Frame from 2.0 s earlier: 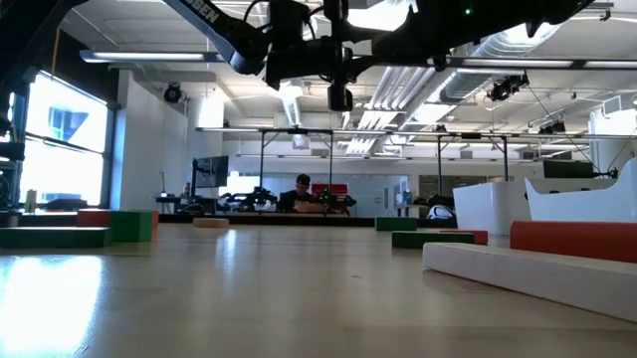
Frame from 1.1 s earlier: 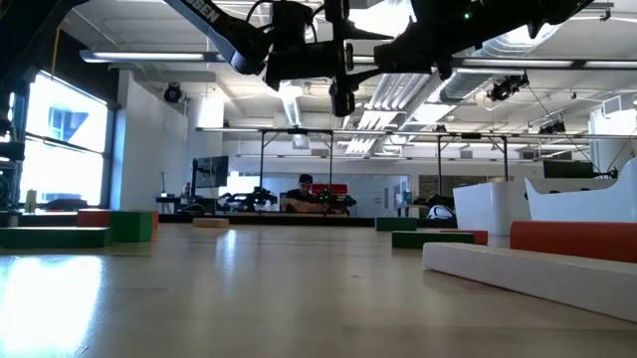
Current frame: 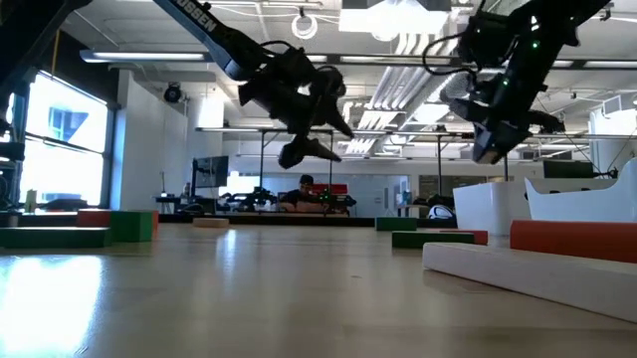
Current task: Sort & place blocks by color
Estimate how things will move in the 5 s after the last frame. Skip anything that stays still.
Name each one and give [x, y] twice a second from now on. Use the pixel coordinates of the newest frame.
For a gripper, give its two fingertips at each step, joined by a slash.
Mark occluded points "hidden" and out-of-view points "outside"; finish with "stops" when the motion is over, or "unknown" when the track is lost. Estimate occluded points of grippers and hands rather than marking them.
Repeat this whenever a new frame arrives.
red cube: [145, 224] [145, 224] [145, 224] [145, 224] [145, 224] [145, 224] [145, 224] [145, 224] [199, 183] [253, 142] [307, 100]
robot's left gripper: [340, 160]/[353, 139] [298, 193]/[315, 182] [264, 159]/[280, 154] [205, 154]/[223, 156] [156, 185]/[176, 192] [137, 198]/[161, 206] [134, 209]/[160, 216] [135, 218]/[161, 224] [150, 224]/[162, 226] [255, 201]/[264, 192] [315, 111]/[317, 97]
robot's right gripper: [477, 161]/[488, 162] [489, 167]/[504, 167] [483, 165]/[499, 165] [475, 163]/[491, 164] [475, 163]/[490, 164] [470, 162]/[485, 165] [470, 163]/[484, 165] [469, 163]/[483, 166] [461, 159]/[474, 164] [418, 116]/[425, 130] [382, 44]/[384, 60]

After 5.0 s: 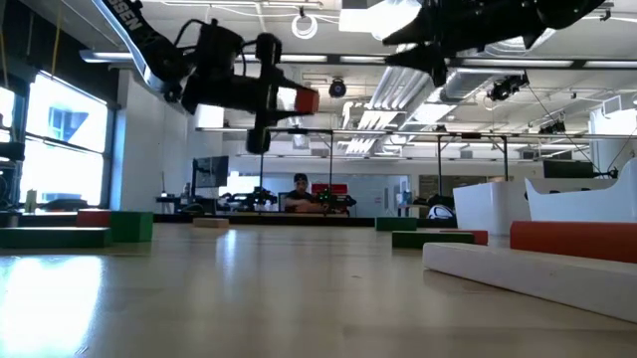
red cube: [307, 100] [319, 47] [327, 28] [327, 29] [326, 30] [326, 31] [330, 41] [338, 56] [366, 77] [424, 107] [535, 122]
robot's left gripper: [315, 111]/[317, 97] [334, 50]/[332, 36] [339, 35]/[337, 21] [338, 40]/[337, 26] [334, 45]/[333, 31] [336, 43]/[334, 28] [336, 43]/[335, 28] [337, 54]/[336, 34] [337, 56]/[335, 26] [335, 78]/[335, 49] [331, 93]/[333, 65]
robot's right gripper: [382, 44]/[384, 60] [378, 21]/[381, 35] outside/[368, 7] [339, 17]/[343, 25] [332, 25]/[336, 32] [323, 34]/[329, 39] [324, 34]/[328, 38] [329, 45]/[334, 48] [355, 79]/[361, 83] [422, 107]/[430, 111] [526, 119]/[535, 119]

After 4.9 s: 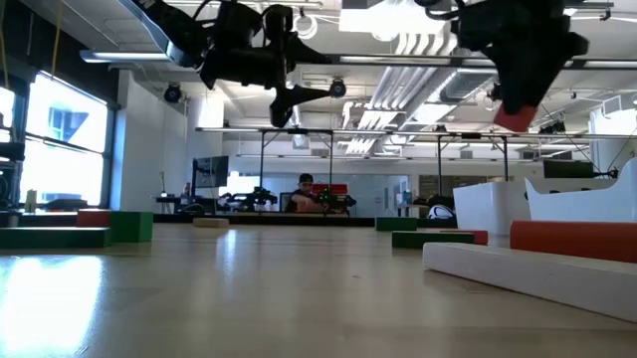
red cube: [516, 114] [612, 154] hidden hidden hidden hidden hidden hidden hidden hidden hidden
robot's left gripper: [331, 93]/[333, 65] [331, 93]/[333, 65] [329, 108]/[332, 83] [302, 114]/[310, 101] [279, 119]/[291, 105] [237, 124]/[252, 113] [220, 110]/[234, 95] [222, 107]/[235, 96] [224, 106]/[235, 97] [229, 111]/[238, 105] [218, 126]/[226, 128]
robot's right gripper: [512, 116]/[521, 116] [610, 156]/[624, 153] [621, 173]/outside [523, 140]/[553, 141] [428, 93]/[444, 106] [412, 104]/[420, 113] [413, 179]/[410, 175] [397, 194]/[394, 192] [404, 225]/[400, 220] [414, 247]/[415, 242] [415, 246]/[418, 245]

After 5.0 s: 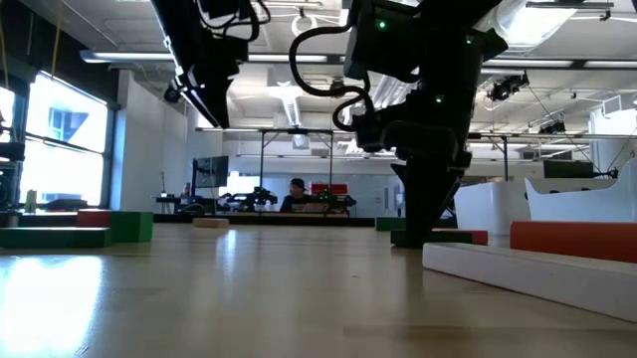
flat green block: [431, 239] [425, 184] [530, 134] [633, 118] hidden hidden hidden hidden hidden hidden hidden
robot's left gripper: [218, 126]/[226, 128] [202, 143]/[210, 145] [202, 142]/[211, 145] [211, 141]/[221, 142] [209, 141]/[222, 142] [210, 141]/[222, 142] [210, 141]/[218, 143] [208, 144]/[211, 147] [212, 143]/[219, 144] [209, 145]/[217, 144] [191, 151]/[202, 149]
robot's right gripper: [415, 246]/[418, 245] [406, 190]/[411, 191] [509, 143]/[512, 143] outside outside outside outside outside [522, 98]/[547, 101] [430, 75]/[458, 89] [462, 107]/[493, 122]

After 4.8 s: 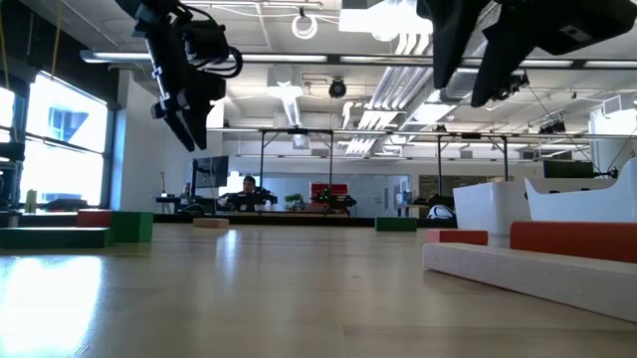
long natural wood block: [542, 275] [542, 275] [542, 275] [542, 275] [542, 275] [548, 271] [531, 253] [480, 205] [441, 168] [440, 147] [469, 142]
red cylinder: [581, 247] [581, 247] [581, 247] [581, 247] [581, 247] [581, 247] [580, 249] [583, 247] [594, 243] [602, 240] [607, 239]
robot's left gripper: [193, 150]/[203, 149] [191, 151]/[202, 149] [190, 151]/[202, 149] [191, 151]/[202, 149] [192, 150]/[204, 149] [196, 149]/[210, 147] [212, 144]/[226, 141] [223, 139]/[234, 137] [224, 139]/[234, 137] [223, 139]/[233, 137] [240, 127]/[250, 126]
robot's right gripper: [447, 91]/[477, 105] [463, 112]/[494, 129] [460, 148]/[522, 178] [495, 218]/[570, 242] [528, 279]/[605, 292] [568, 300]/[598, 301] [528, 272]/[554, 274] [472, 209]/[493, 208] [418, 170]/[431, 167] [412, 149]/[421, 145] [474, 143]/[481, 138]

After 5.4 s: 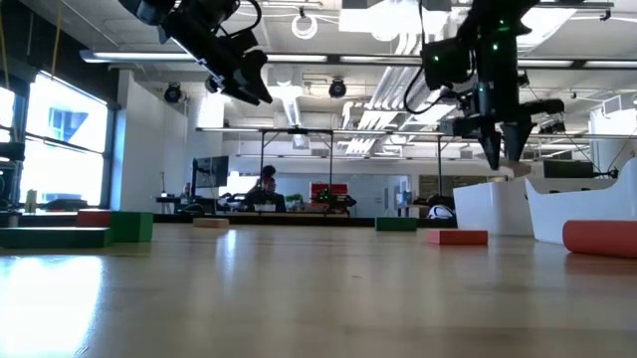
robot's left gripper: [260, 104]/[271, 102] [266, 100]/[275, 99] [262, 111]/[269, 109] [227, 111]/[233, 106] [171, 123]/[176, 116] [151, 121]/[160, 111] [127, 151]/[132, 150] [119, 165]/[109, 169] [93, 188]/[78, 196] [87, 208]/[70, 215] [112, 212]/[98, 220]
robot's right gripper: [497, 168]/[507, 165] [496, 181]/[516, 178] [467, 162]/[488, 165] [405, 111]/[422, 124] [399, 102]/[417, 117] [401, 92]/[416, 111] stops

